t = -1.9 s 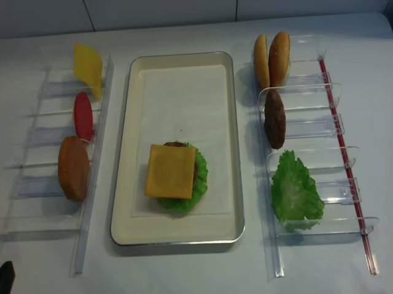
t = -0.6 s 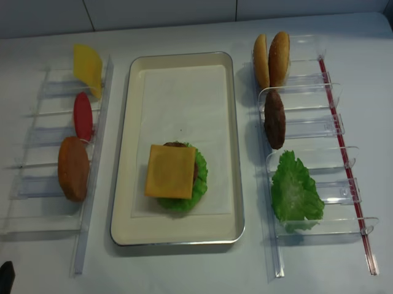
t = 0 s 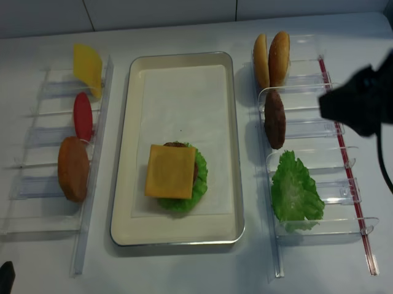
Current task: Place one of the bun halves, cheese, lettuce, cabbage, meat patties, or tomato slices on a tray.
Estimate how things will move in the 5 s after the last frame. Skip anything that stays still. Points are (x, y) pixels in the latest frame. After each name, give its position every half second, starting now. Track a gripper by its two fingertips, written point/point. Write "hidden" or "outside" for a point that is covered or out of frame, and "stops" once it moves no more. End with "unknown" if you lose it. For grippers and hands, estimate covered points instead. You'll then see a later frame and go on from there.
sesame bun half: (262, 62) (262, 62) (262, 62) (262, 62) (262, 62) (262, 62) (261, 55) (269, 69) (280, 90) (283, 103) (239, 114)
right gripper: (321, 107)/(355, 124) (267, 55)/(294, 53) (249, 39)/(284, 33) (248, 52)/(278, 47) (248, 55)/(276, 51) (254, 57)/(270, 54) (253, 49)/(268, 46) (261, 61)/(276, 58) (272, 81)/(286, 78) (276, 94)/(291, 90) (235, 102)/(250, 102)

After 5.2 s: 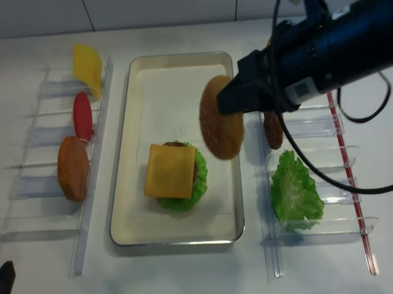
sesame bun half: (222, 118) (181, 132) (176, 140) (170, 148) (165, 156) (166, 156) (168, 160) (168, 161) (168, 162) (175, 162) (177, 165)
right gripper: (219, 105)/(234, 106) (183, 114)/(197, 120) (178, 121)/(192, 128) (173, 129)/(187, 136) (168, 136)/(181, 144) (168, 136)/(182, 144) (170, 142)/(184, 148) (170, 142)/(184, 148) (170, 144)/(183, 151) (175, 121)/(193, 141) (177, 129)/(198, 143)

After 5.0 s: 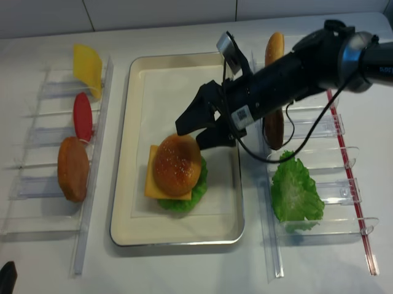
right gripper: (177, 129)/(198, 143) (176, 125)/(197, 140) (174, 121)/(197, 136) (173, 119)/(196, 135) (174, 121)/(197, 136) (176, 132)/(200, 143) (179, 126)/(204, 133) (203, 85)/(230, 78) (267, 40)/(294, 35) (340, 95)/(364, 110) (373, 183)/(389, 206)

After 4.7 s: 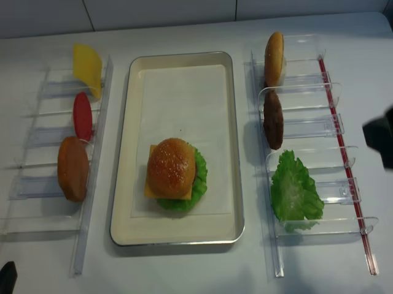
right gripper: (364, 135)/(386, 159) (379, 210)/(391, 232) outside outside outside outside outside outside outside outside outside

